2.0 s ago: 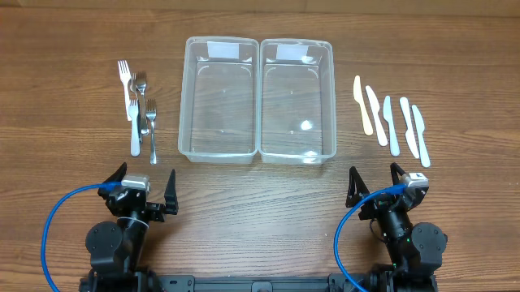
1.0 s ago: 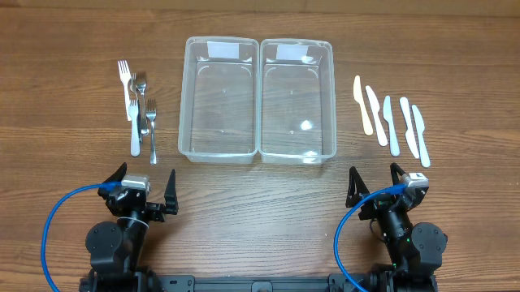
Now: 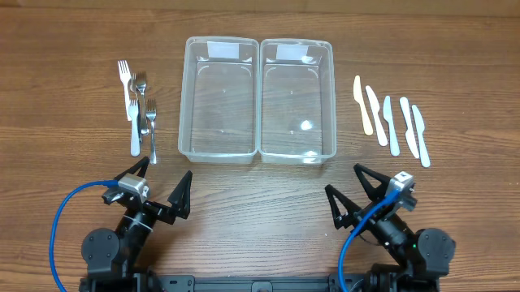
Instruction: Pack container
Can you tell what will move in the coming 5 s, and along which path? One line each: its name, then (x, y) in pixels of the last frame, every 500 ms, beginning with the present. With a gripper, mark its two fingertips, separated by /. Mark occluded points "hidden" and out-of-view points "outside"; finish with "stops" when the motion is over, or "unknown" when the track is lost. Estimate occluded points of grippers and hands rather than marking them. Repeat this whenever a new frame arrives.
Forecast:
robot's left gripper: (149, 159)/(188, 172) (146, 153)/(186, 160) (126, 111)/(171, 114) (131, 124)/(173, 125) stops
robot's right gripper: (328, 188)/(356, 167) (343, 135)/(374, 131) (371, 76)/(413, 80) (367, 82)/(406, 83) (351, 95)/(385, 97) (345, 101)/(369, 103) (349, 106)/(372, 109) (350, 113)/(369, 116) (358, 117)/(370, 119) (365, 121)/(377, 123) (369, 121)/(372, 121)

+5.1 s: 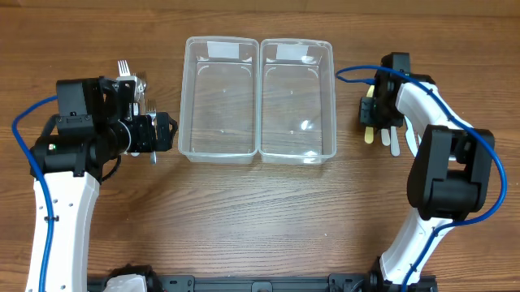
yellow plastic knife: (370, 114) (366, 124) (336, 117) (306, 109) (283, 104) (282, 110) stops
robot's right gripper: (368, 124)/(371, 124) (364, 134)/(367, 134) (361, 95)/(364, 95) (298, 95)/(301, 94) (283, 113)/(286, 113) (290, 97)/(309, 95) (385, 71)/(414, 81) (375, 113)/(389, 117) (373, 118)/(385, 122) (378, 124)/(380, 125) (377, 130)/(378, 130)

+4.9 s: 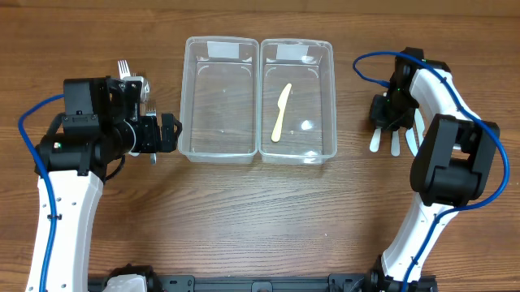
white plastic knife: (379, 122) (375, 92) (310, 76) (297, 101) (290, 114) stops
grey-blue plastic knife: (394, 126) (394, 126) (394, 126) (394, 126) (394, 126) (394, 126) (394, 126) (394, 126) (395, 126) (388, 127) (347, 118)
robot's right gripper: (378, 129)/(380, 130) (372, 98)/(374, 98) (309, 86)/(312, 85) (292, 112)/(294, 112) (294, 95)/(312, 92) (397, 69)/(421, 76) (388, 110)/(407, 116) (384, 123)/(399, 127) (392, 127)/(395, 128) (384, 128)/(386, 129) (349, 75)/(351, 75)

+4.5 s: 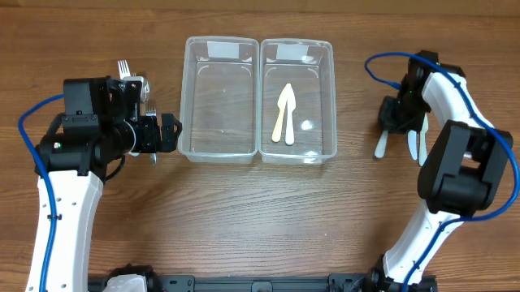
grey-blue plastic knife: (388, 127) (347, 118) (306, 108) (283, 105) (286, 110) stops
pale blue plastic knife: (412, 129) (412, 129) (412, 129) (412, 129) (412, 129) (411, 126) (411, 124) (409, 122) (404, 126) (389, 104) (358, 78)
mint plastic knife: (423, 135) (423, 135) (423, 135) (423, 135) (423, 135) (423, 135) (423, 135) (424, 136) (430, 139) stops
robot's right gripper: (384, 128)/(386, 129) (349, 75)/(351, 75) (284, 100)/(286, 100) (280, 105)/(292, 104) (390, 52)/(412, 58) (412, 105)/(431, 112) (403, 117)/(419, 123) (401, 126)/(412, 130) (404, 134)/(405, 134) (391, 106)/(391, 106) (326, 77)/(326, 77)

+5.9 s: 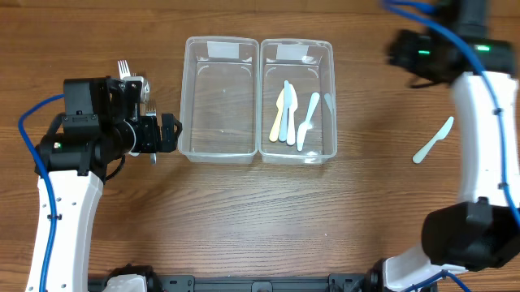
mint plastic knife: (433, 140) (433, 140) (433, 140) (434, 141) (436, 144) (406, 130) (373, 123) (339, 120) (306, 117) (299, 117) (299, 117)
robot's left gripper: (139, 127)/(180, 127) (139, 127)/(180, 127) (139, 127)/(180, 127) (139, 127)/(180, 127) (139, 127)/(180, 127) (139, 127)/(180, 127) (139, 127)/(180, 127) (139, 127)/(180, 127) (139, 127)/(180, 127) (141, 130)/(180, 126) (89, 132)/(133, 114)
robot's right gripper: (387, 51)/(410, 59) (441, 104)/(458, 118) (426, 136)/(439, 147) (427, 143)/(436, 150) (431, 149)/(433, 150) (398, 133)/(400, 134) (383, 88)/(385, 89) (302, 84)/(305, 84) (288, 109)/(306, 108) (352, 50)/(401, 51) (368, 62)/(418, 68)

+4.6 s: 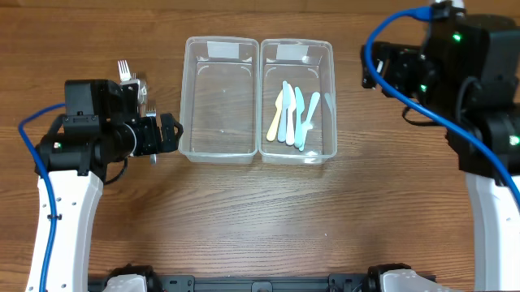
pale blue plastic fork: (134, 127) (134, 127) (134, 127) (134, 128) (133, 128) (125, 132) (119, 135) (119, 135) (119, 135) (120, 136) (122, 138)
robot's left gripper: (140, 135)/(180, 129) (80, 123)/(124, 104) (97, 119)/(130, 108) (114, 134)/(136, 128) (117, 143)/(138, 137) (124, 139)/(124, 139) (132, 139)/(132, 139) (109, 119)/(131, 115) (109, 114)/(128, 114) (119, 130)/(134, 130) (126, 132)/(129, 132)
robot's right gripper: (364, 53)/(414, 56) (368, 62)/(417, 68) stops

